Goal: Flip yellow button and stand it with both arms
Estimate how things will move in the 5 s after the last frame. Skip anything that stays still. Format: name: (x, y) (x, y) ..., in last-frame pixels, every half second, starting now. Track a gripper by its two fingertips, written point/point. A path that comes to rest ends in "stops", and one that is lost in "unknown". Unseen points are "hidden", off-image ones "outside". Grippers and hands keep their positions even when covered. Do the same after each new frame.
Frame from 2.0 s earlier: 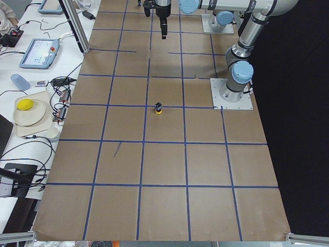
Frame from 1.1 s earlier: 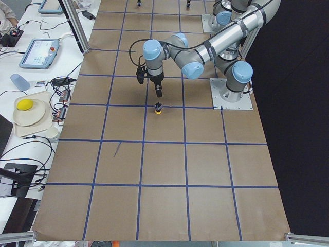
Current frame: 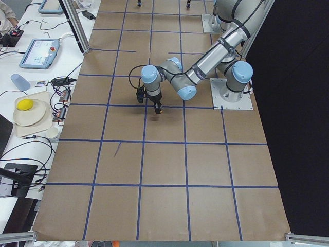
yellow push button with black body: (158, 108) (157, 105) (156, 102) (153, 73) (150, 35) (150, 9) hidden hidden hidden hidden hidden
robot's left gripper: (159, 114)/(158, 102) (159, 112)/(158, 106) (156, 103)/(155, 97) (154, 74)/(153, 67) (152, 40)/(151, 33) (151, 13)/(150, 7) outside outside stops

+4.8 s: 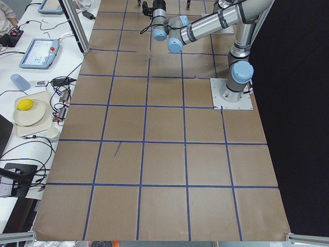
robot's left gripper: outside outside outside outside (157, 16)/(154, 1) (154, 42)/(154, 31) (153, 44)/(154, 35) (155, 40)/(156, 30) stops

